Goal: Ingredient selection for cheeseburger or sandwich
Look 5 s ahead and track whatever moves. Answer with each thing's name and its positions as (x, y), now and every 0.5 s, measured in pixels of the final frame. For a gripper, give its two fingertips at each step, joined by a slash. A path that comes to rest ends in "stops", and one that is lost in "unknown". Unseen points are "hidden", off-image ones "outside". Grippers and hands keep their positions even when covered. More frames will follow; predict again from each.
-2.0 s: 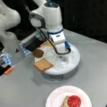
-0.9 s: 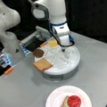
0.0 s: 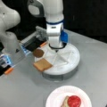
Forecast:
gripper: (57, 51)/(59, 43) (49, 53)/(54, 43) (40, 57)/(47, 45) (33, 59)/(42, 47) (31, 60)/(39, 48) (29, 65)/(36, 52) (29, 66)/(33, 53) (32, 68)/(35, 55) (32, 71)/(34, 59) (34, 72)/(35, 60) (35, 71)/(36, 59)

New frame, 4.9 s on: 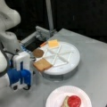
brown bread slice: (43, 65) (43, 65) (43, 65) (43, 65) (43, 65) (43, 65) (43, 64) (43, 64) (42, 63) (42, 63) (43, 62)
gripper: (35, 71)/(36, 60) (36, 71)/(37, 59) (38, 70)/(38, 58) (37, 69)/(38, 58) (38, 69)/(38, 58) (38, 69)/(38, 58) (39, 65)/(39, 63) (39, 65)/(39, 63) (38, 64)/(38, 63) stops

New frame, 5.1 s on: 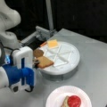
brown bread slice: (44, 62) (54, 66) (61, 77) (64, 85) (69, 89) (76, 92) (76, 96) (75, 99) (74, 102) (72, 102) (70, 100)
gripper: (39, 65)/(39, 63) (49, 68)/(49, 66) (56, 80)/(56, 78) (58, 90)/(59, 88) (64, 93)/(65, 91) (71, 96)/(71, 94) (72, 100)/(73, 97) (72, 102)/(73, 99) (72, 102)/(72, 100) (70, 103)/(70, 101) (68, 101)/(68, 98)

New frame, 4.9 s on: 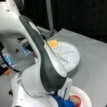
brown bread slice: (70, 101) (70, 97) (71, 97) (72, 97) (72, 98) (73, 100) (74, 101) (74, 101) (74, 102) (70, 102) (64, 101)
gripper: (68, 102)/(69, 99) (68, 98)/(69, 95) (69, 96)/(70, 93) (69, 97)/(70, 94) (71, 97)/(71, 95) (71, 99)/(72, 96) (71, 100)/(72, 97) (71, 100)/(72, 98) (71, 101)/(72, 98) (70, 105)/(73, 95) outside/(73, 92)

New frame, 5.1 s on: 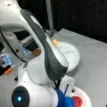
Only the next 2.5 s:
gripper: outside/(73, 92) outside/(72, 90) (67, 98)/(74, 81) (77, 87)/(86, 71) (82, 71)/(91, 58) (81, 64)/(89, 52)

